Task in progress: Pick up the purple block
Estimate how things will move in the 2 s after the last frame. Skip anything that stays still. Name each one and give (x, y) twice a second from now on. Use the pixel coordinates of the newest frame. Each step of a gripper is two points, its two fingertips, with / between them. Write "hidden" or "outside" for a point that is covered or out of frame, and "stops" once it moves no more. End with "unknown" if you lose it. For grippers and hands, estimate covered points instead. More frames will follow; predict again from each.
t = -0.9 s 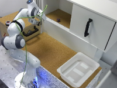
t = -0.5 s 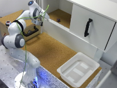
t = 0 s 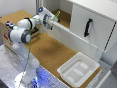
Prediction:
gripper: (56, 20)/(51, 18) (59, 19)/(54, 16) (59, 19)/(54, 16) (59, 19)/(55, 16) (60, 19)/(55, 17)

